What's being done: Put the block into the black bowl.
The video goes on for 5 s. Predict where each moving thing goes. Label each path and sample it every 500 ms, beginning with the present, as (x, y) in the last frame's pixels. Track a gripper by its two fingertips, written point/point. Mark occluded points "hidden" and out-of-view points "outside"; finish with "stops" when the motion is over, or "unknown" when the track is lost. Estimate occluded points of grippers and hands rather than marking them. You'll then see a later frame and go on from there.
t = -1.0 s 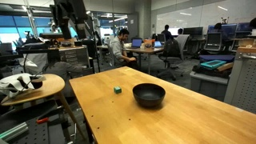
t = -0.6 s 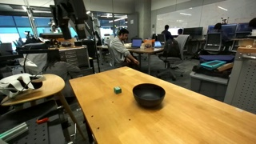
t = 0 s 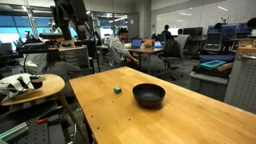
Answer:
green block: (118, 90) (118, 90) (118, 90) (118, 90) (118, 90) (118, 90) (118, 90) (118, 90) (120, 85) (123, 80) (127, 76)
gripper: (83, 39)/(69, 40) (93, 48)/(81, 48) (103, 58)/(94, 57) (113, 65)/(105, 63) (118, 75)/(110, 72) (120, 84)/(113, 80) (120, 90)/(115, 85) (119, 92)/(115, 89) (118, 92)/(116, 89) (120, 87)/(118, 84) (127, 77)/(124, 75)

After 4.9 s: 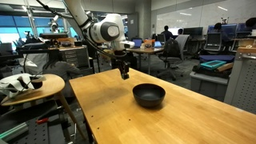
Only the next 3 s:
green block: (125, 76) (135, 75) (143, 81) (145, 90) (147, 97) (148, 100) (148, 100)
gripper: (126, 78)/(123, 76) (136, 77)/(133, 75) (144, 82)/(141, 80) (145, 92)/(142, 89) (148, 95)/(145, 90) (152, 93)/(147, 86) (151, 83)/(144, 77)

